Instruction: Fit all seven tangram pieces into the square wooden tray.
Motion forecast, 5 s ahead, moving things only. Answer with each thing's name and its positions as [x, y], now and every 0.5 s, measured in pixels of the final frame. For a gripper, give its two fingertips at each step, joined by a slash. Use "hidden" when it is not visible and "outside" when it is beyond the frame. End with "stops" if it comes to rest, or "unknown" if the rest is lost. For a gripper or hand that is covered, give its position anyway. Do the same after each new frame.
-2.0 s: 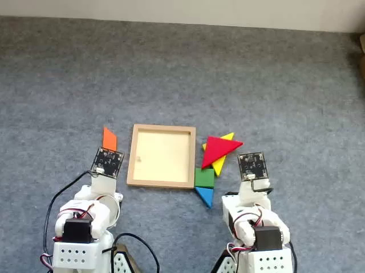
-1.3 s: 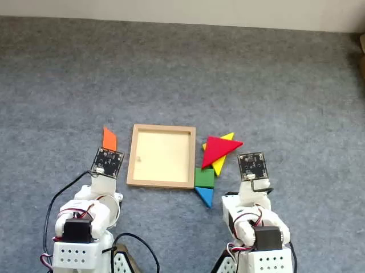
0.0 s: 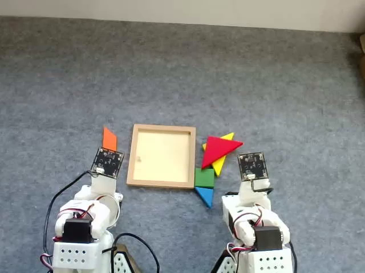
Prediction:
red triangle: [218, 150] [218, 150] [218, 150] [218, 150] [218, 150] [218, 150] [218, 150] [217, 150] [217, 147] [216, 145] [209, 133]
right gripper: [240, 198]/[246, 197] [240, 198]/[246, 197] [245, 196]/[250, 196] [259, 168]/[265, 170] [237, 147]/[245, 151] [220, 140]/[231, 147] [216, 139]/[231, 149] [212, 138]/[231, 151] [209, 137]/[228, 152] [208, 134]/[225, 149] [204, 125]/[218, 137]

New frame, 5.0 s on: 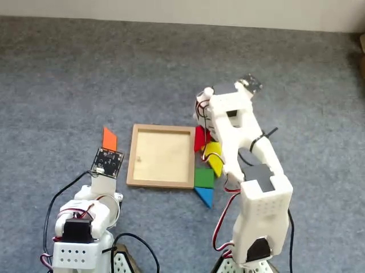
red triangle: [209, 133] [207, 129] [210, 115] [187, 136] [173, 148] [179, 157] stops
right gripper: [204, 125]/[218, 137] [204, 122]/[217, 131] [205, 111]/[217, 117] [182, 134]/[195, 136] [169, 147]/[182, 147] [171, 154]/[190, 152] [170, 154]/[190, 154] [193, 155]/[213, 155] [199, 148]/[222, 151] [200, 152]/[227, 156] [199, 148]/[227, 154]

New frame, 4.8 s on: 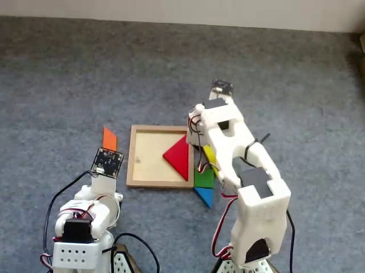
yellow triangle: [217, 152] [218, 151] [218, 150] [219, 145] [220, 140] [218, 139] [218, 139] [218, 140] stops
right gripper: [199, 148]/[227, 154] [200, 148]/[228, 154] [201, 146]/[228, 153] [204, 139]/[229, 146] [206, 133]/[230, 139] [202, 127]/[230, 138] [204, 127]/[230, 139] [206, 129]/[229, 141] [201, 133]/[228, 144] [200, 139]/[229, 149] [203, 144]/[231, 153]

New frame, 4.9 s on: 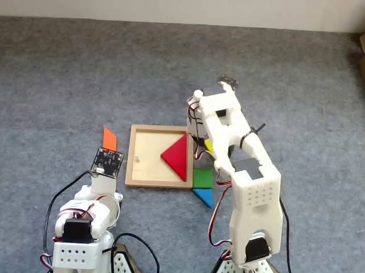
yellow triangle: [217, 143] [219, 140] [219, 138] [219, 137] [219, 137] [220, 136] [220, 136] [221, 134] [208, 134] [183, 134] [173, 133]
right gripper: [202, 144]/[230, 154] [205, 142]/[233, 148] [206, 136]/[234, 140] [204, 129]/[234, 135] [204, 130]/[233, 135] [205, 130]/[233, 135] [206, 130]/[233, 135] [207, 129]/[233, 133] [194, 133]/[217, 129] [173, 144]/[189, 128] [171, 149]/[174, 125]

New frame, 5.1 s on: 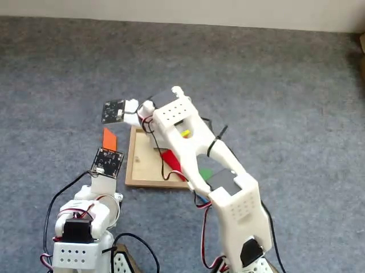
red triangle: [177, 156] [177, 156] [181, 160] [181, 160] [181, 160] [182, 161] stops
yellow triangle: [170, 135] hidden [161, 142] [162, 142] [161, 142] [164, 142] [169, 143] stops
square wooden tray: [160, 156] [160, 156] [164, 160] [164, 160] [164, 160] [165, 161] stops
right gripper: [169, 150]/[171, 126] [163, 154]/[161, 130] [166, 159]/[160, 133] [170, 146]/[172, 124] [174, 148]/[180, 135] [176, 148]/[183, 139] [176, 146]/[183, 138] [181, 154]/[189, 145] [202, 167]/[210, 154] [209, 188]/[215, 170] [208, 191]/[214, 170]

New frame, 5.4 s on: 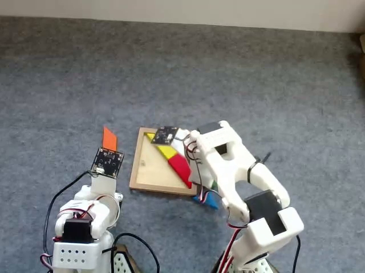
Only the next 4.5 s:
green square: [210, 181] [214, 176] [216, 177] [218, 177] [217, 174] [208, 164] [198, 155] hidden [156, 168] [156, 168]
right gripper: [209, 188]/[216, 168] [210, 180]/[222, 163] [210, 178]/[224, 164] [210, 177]/[227, 164] [207, 176]/[225, 167] [199, 168]/[216, 158] [190, 160]/[206, 148] [165, 173]/[180, 160] [171, 182]/[185, 168] [188, 199]/[202, 185]

